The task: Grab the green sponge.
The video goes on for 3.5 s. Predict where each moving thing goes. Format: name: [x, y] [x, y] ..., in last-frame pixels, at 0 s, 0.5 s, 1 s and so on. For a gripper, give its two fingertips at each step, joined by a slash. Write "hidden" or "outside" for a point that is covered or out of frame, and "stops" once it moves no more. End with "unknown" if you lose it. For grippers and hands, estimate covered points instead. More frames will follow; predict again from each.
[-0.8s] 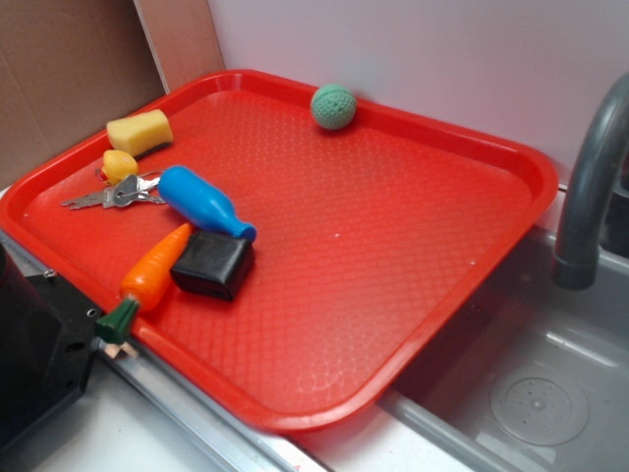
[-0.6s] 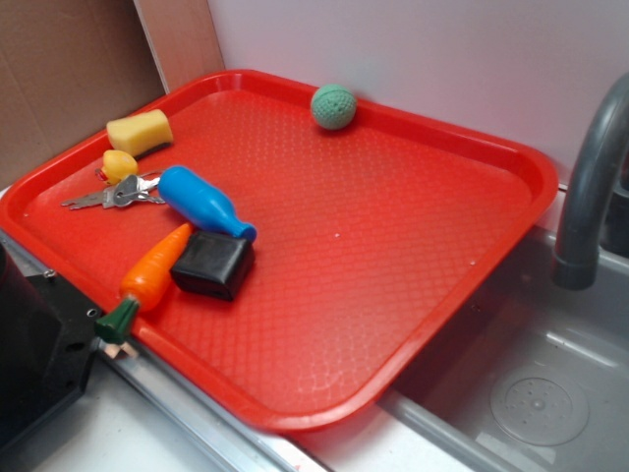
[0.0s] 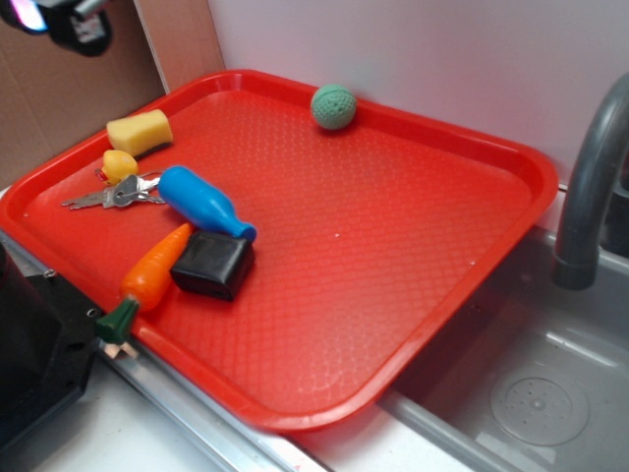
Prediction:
yellow sponge with dark green pad: [140, 134] [139, 134] [137, 135] [135, 136] [117, 145] [99, 156] [136, 112] [186, 54]
yellow rubber duck: [117, 167] [117, 167] [115, 168] [114, 169] [79, 180] [54, 184] [72, 173] [98, 160]
metal keys on ring: [118, 193] [118, 193] [117, 194] [116, 195] [94, 200] [70, 203] [63, 216] [60, 232]
robot's right gripper: [47, 35]/[97, 52] [96, 87]/[144, 102] [128, 104]/[152, 130] [140, 124]/[161, 154] [93, 159]/[111, 188] [66, 177]/[80, 198] [41, 199]/[49, 213] [141, 105]/[150, 113]

